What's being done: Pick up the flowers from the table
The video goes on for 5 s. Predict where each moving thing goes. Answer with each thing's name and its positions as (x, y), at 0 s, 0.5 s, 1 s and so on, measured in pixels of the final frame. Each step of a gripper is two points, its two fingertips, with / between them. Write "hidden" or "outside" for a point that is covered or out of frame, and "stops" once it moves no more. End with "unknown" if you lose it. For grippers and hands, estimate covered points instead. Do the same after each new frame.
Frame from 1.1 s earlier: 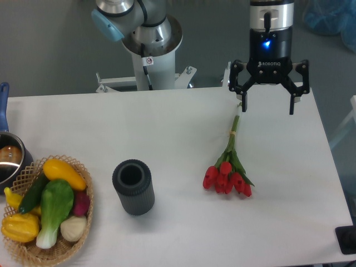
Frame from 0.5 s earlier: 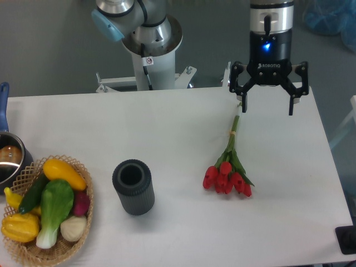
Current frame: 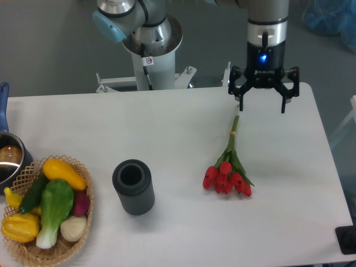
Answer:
gripper: (281, 111)/(243, 109) (267, 118)/(235, 114) (257, 134)/(228, 127) (254, 145)/(225, 137) (242, 153)/(214, 144) (240, 156)/(213, 148) (240, 159)/(213, 151) (239, 157)/(212, 150) (240, 151)/(214, 142) (236, 148)/(213, 138) (232, 147)/(219, 142)

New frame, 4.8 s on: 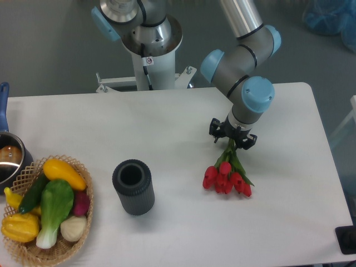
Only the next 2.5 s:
bouquet of red tulips: (229, 165) (223, 164) (228, 164) (243, 165) (252, 154) (257, 149)
gripper: (234, 148)/(217, 140) (228, 147)/(222, 144) (230, 146)/(227, 144) (247, 154)/(242, 153) (252, 162)/(246, 160) (254, 156)/(248, 154)

